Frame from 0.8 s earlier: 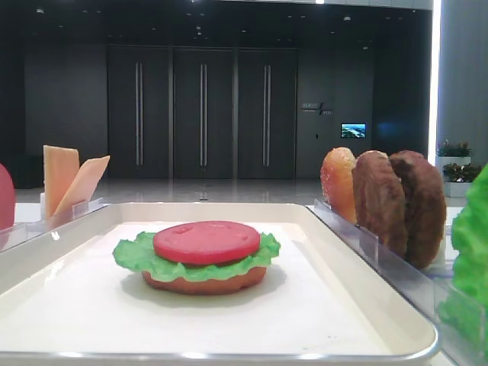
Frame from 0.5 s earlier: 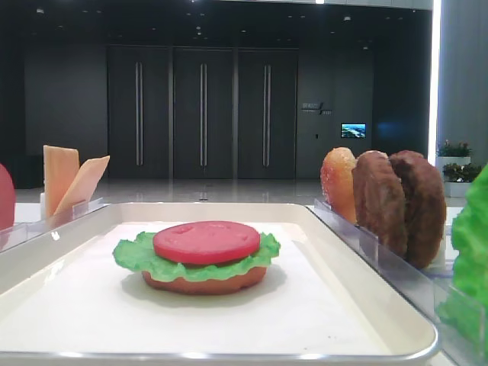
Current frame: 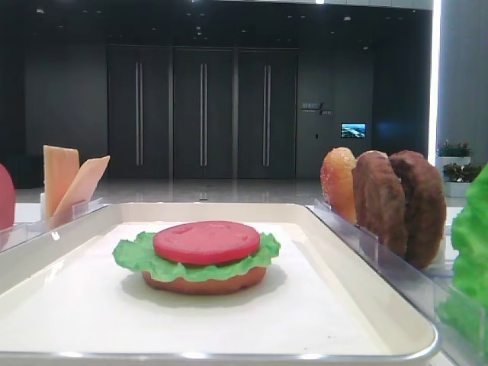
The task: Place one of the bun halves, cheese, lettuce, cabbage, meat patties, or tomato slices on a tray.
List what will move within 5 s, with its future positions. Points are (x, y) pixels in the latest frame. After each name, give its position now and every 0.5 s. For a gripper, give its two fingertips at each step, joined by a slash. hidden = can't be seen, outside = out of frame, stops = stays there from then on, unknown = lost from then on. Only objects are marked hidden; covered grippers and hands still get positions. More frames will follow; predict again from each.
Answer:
robot's right gripper: outside outside outside (459, 47)/outside (347, 83)/(392, 83) (331, 127)/(375, 126) (328, 147)/(371, 145) (340, 147)/(381, 143) (343, 168)/(384, 164) (345, 167)/(371, 165) (339, 175)/(369, 172)

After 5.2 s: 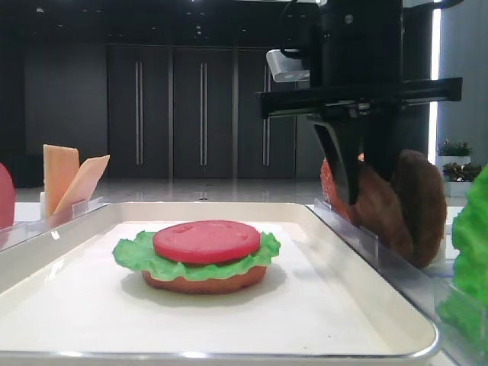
brown meat patty: (377, 211) (312, 149) (170, 130) (143, 165) (162, 193) (179, 210) (193, 224) (194, 227) stops
robot's right gripper: (351, 197)/(370, 195) (310, 101)/(324, 100) (132, 32)/(147, 44) (152, 150)/(166, 158) (166, 167)/(180, 174) (179, 172)/(192, 179) (224, 135)/(256, 146) (337, 59)/(367, 60) outside outside outside

